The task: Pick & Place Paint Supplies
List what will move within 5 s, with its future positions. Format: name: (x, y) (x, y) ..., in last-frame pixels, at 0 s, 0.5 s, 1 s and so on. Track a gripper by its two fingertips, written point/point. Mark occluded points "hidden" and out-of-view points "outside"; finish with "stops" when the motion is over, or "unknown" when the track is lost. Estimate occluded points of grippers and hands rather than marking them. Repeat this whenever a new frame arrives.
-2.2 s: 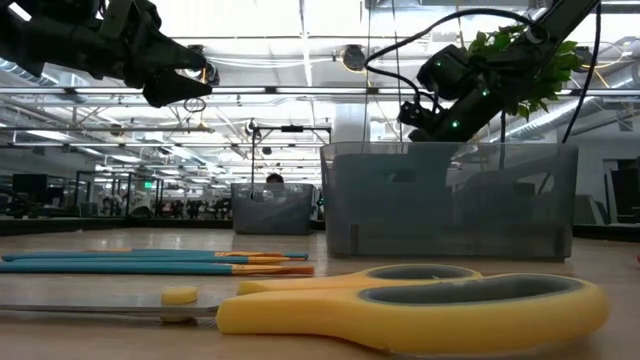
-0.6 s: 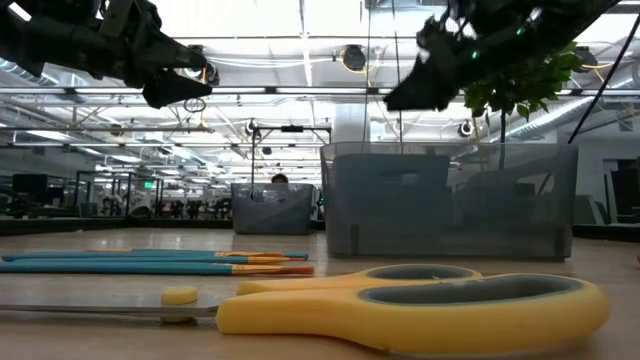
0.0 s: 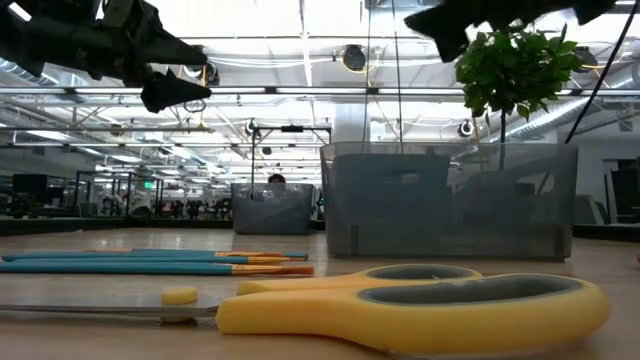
red-handled scissors: hidden hidden hidden hidden hidden (637, 259) hidden hidden (606, 22) (523, 20) (432, 60)
robot's right gripper: outside/(402, 28) outside outside outside outside outside outside outside (613, 10)/(610, 12) (499, 17)/(497, 19) (438, 69)/(438, 70)

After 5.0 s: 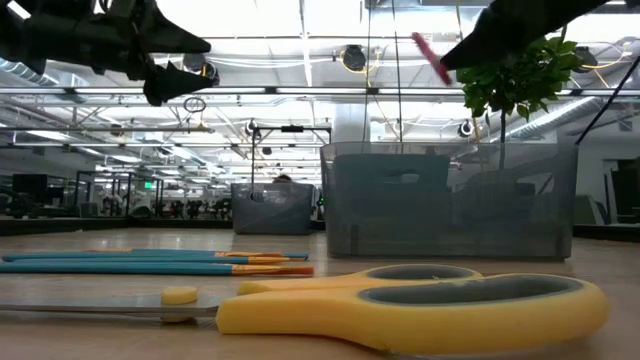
red-handled scissors: (432, 60) (378, 69) (368, 85) (369, 91) (369, 91) (369, 91) (369, 91) (368, 91) (366, 92) (362, 92) (343, 90)
robot's left gripper: (215, 81)/(211, 47) (211, 84)/(219, 49) (238, 89)/(245, 50) (300, 88)/(313, 54) (336, 132)/(357, 108) (343, 113)/(364, 87) (351, 101)/(374, 79) (358, 92)/(367, 83) (362, 88)/(363, 86) (358, 90)/(368, 80) (361, 96)/(363, 93)
robot's right gripper: (438, 69)/(438, 70) (392, 59)/(392, 59) (393, 69)/(394, 68) (392, 68)/(393, 67) (392, 68)/(393, 67) (392, 68)/(393, 67) (392, 68)/(393, 67) (392, 68)/(393, 67) (392, 68)/(393, 67) (388, 66)/(389, 65) (386, 65)/(387, 64)

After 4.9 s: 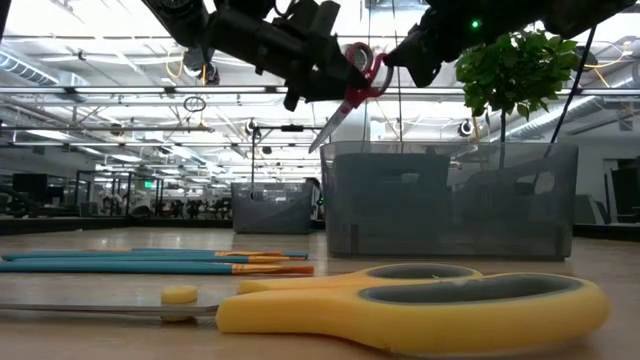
red-handled scissors: (355, 92) (308, 83) (291, 137) (287, 169) (293, 178) (292, 189) (289, 200) (287, 206) stops
robot's left gripper: (361, 94)/(368, 84) (317, 85)/(319, 84) (290, 134)/(292, 134) (288, 151)/(291, 152) (292, 173)/(294, 173) (289, 190)/(293, 192) (284, 190)/(293, 192) (282, 167)/(302, 171) (285, 84)/(299, 77) (202, 129)/(172, 105) (122, 235)/(74, 240)
robot's right gripper: (386, 65)/(387, 64) (393, 66)/(397, 63) stops

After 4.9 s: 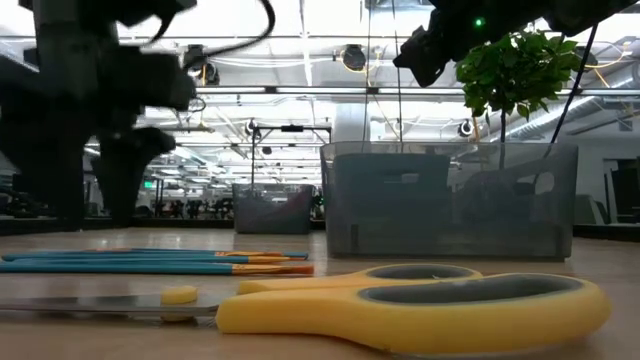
teal paintbrush: (198, 253) (198, 253) (207, 221) (216, 189) (263, 81) (337, 34) (406, 75) (446, 139) (451, 164) (447, 195) (443, 226)
robot's left gripper: (127, 225)/(79, 227) (113, 258)/(74, 267) (96, 263)/(93, 264) (93, 251)/(93, 251) (167, 123)/(167, 123) (285, 63)/(285, 63) (358, 112)/(358, 112) (351, 176)/(351, 176) (357, 169)/(357, 168) (322, 150)/(320, 145) (265, 106)/(253, 89)
robot's right gripper: (395, 67)/(399, 64) (393, 66)/(397, 63) (393, 66)/(397, 63) (393, 64)/(397, 61) (409, 37)/(413, 35) (428, 17)/(432, 15) (456, 28)/(461, 26) stops

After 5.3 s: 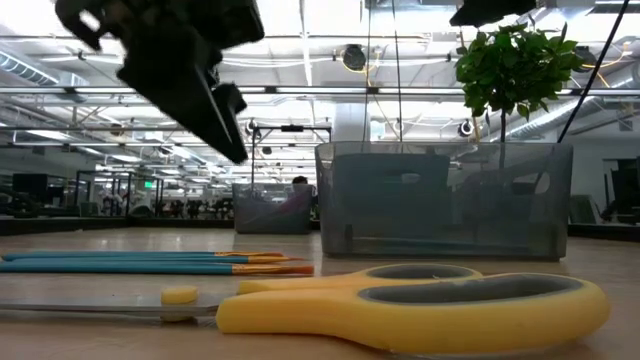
teal paintbrush: (157, 255) (157, 255) (154, 255) (152, 255) (152, 254) (155, 253) (164, 252) (209, 168) (257, 57) (332, 39) (393, 88)
teal paintbrush: (144, 257) (144, 257) (120, 246) stops
robot's left gripper: (242, 159)/(224, 146) (270, 210)/(255, 208) (268, 249)/(257, 257) (265, 252)/(256, 257) (271, 245)/(268, 246) (270, 265)/(268, 268) (257, 276)/(257, 276) (292, 155)/(292, 155) outside outside (465, 19)/(465, 19)

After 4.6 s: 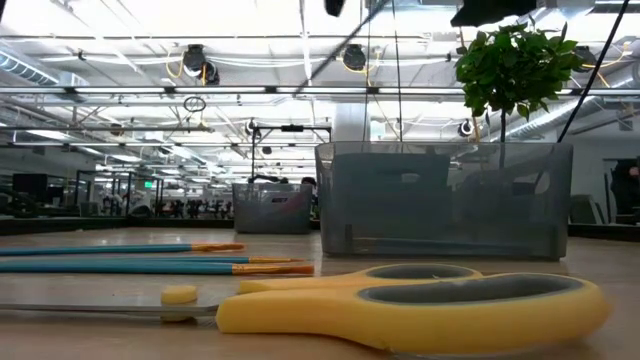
teal paintbrush: (348, 40) (404, 100) (420, 134) (431, 168) (439, 234) (440, 247) stops
robot's left gripper: outside (470, 34)/(470, 34) (473, 75)/(474, 74) (472, 82)/(474, 80) (469, 89)/(471, 87) (443, 91)/(455, 74) (315, 54)/(316, 33) (227, 204)/(227, 197) (239, 249)/(237, 252) (219, 261)/(218, 263) (223, 254)/(223, 254)

